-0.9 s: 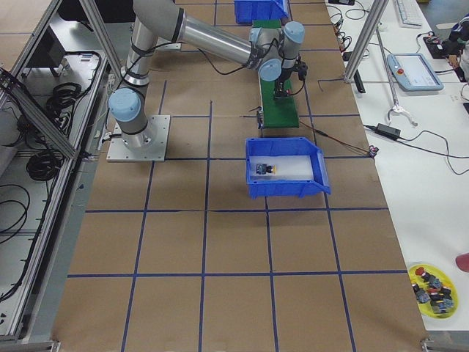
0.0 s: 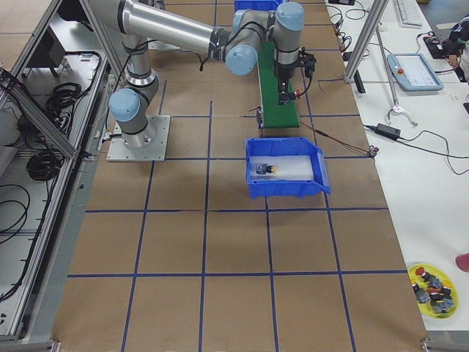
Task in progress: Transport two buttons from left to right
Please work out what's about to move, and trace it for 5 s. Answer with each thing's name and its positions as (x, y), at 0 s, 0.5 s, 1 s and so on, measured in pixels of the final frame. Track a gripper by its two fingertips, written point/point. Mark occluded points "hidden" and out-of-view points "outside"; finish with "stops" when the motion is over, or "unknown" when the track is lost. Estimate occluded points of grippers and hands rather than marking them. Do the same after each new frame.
red-capped push button: (289, 97) (290, 128) (292, 152) (295, 170) (294, 172) stops
robot's right gripper: (281, 96)/(281, 103) (280, 130)/(280, 138) (284, 152)/(284, 161) (287, 168)/(287, 176) (285, 170)/(286, 179) (286, 170)/(287, 178) (289, 159)/(291, 177) (288, 134)/(290, 153) (283, 97)/(284, 115) (265, 59)/(263, 75) (252, 41)/(250, 56)

